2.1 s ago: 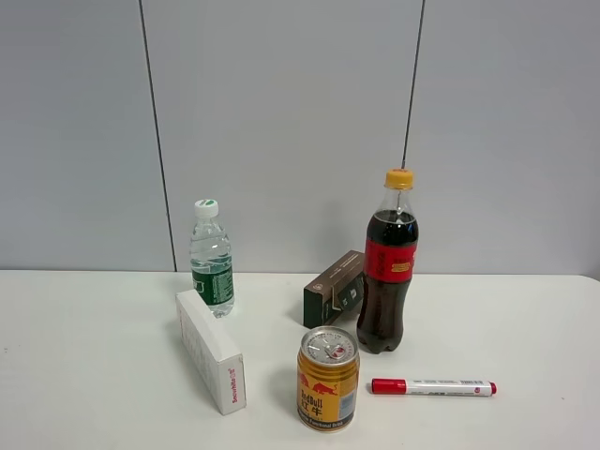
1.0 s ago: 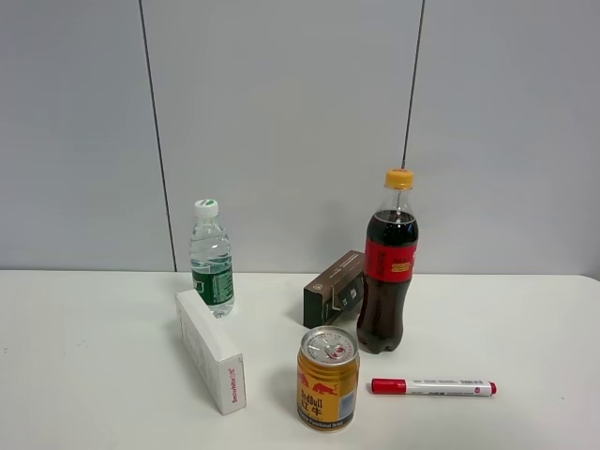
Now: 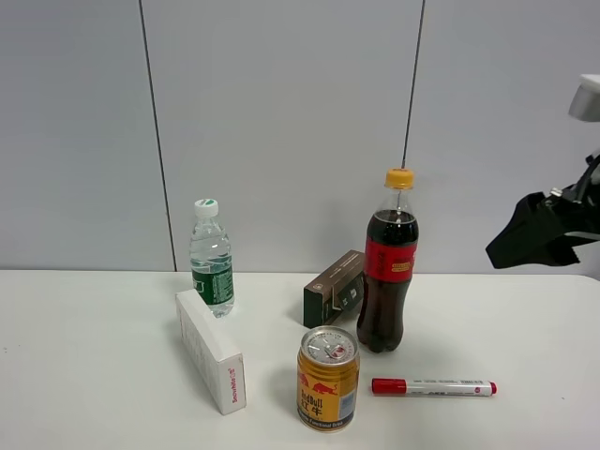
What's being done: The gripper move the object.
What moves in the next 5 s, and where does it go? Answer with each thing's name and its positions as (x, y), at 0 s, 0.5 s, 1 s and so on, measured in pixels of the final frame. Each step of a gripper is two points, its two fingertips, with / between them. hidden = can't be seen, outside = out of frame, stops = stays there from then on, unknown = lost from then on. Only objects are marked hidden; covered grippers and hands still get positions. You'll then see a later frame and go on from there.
black robot gripper: (494, 265)/(487, 249) (469, 277)/(462, 263) (443, 289)/(437, 276) (418, 298)/(424, 280) (376, 267)/(411, 252) (369, 278)/(409, 262) (365, 266)/(408, 253) (362, 253)/(407, 243) (357, 257)/(408, 244) (358, 259)/(409, 247) (355, 251)/(408, 242)

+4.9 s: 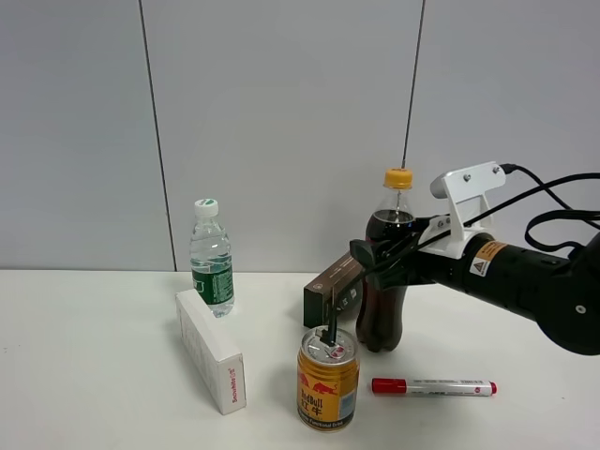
cola bottle with yellow cap and red label: (387, 265) (387, 265) (387, 264) (343, 212) (286, 144) (213, 95) (101, 155) (70, 237) (98, 260) (102, 274) (106, 288)
black robot gripper: (354, 251)/(408, 242) (358, 249)/(407, 241) (358, 246)/(407, 240) (312, 183)/(361, 178) (250, 101)/(301, 97) (169, 44)/(225, 38) (48, 124)/(117, 108) (25, 228)/(90, 208) (56, 254)/(116, 235) (62, 269)/(121, 249) (67, 284)/(125, 262)

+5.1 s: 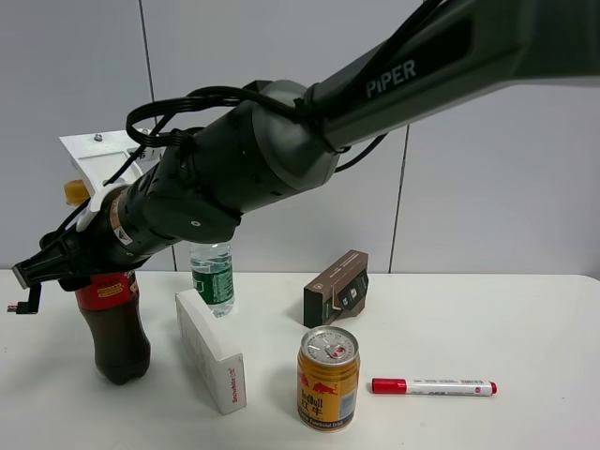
black robot gripper: (67, 286)/(126, 264) (65, 277)/(126, 257) (69, 277)/(129, 256) (62, 276)/(135, 253) (53, 269)/(151, 236) (58, 250)/(159, 209) (78, 222)/(175, 175) (267, 172)/(341, 131) (383, 181)/(450, 143) outside outside

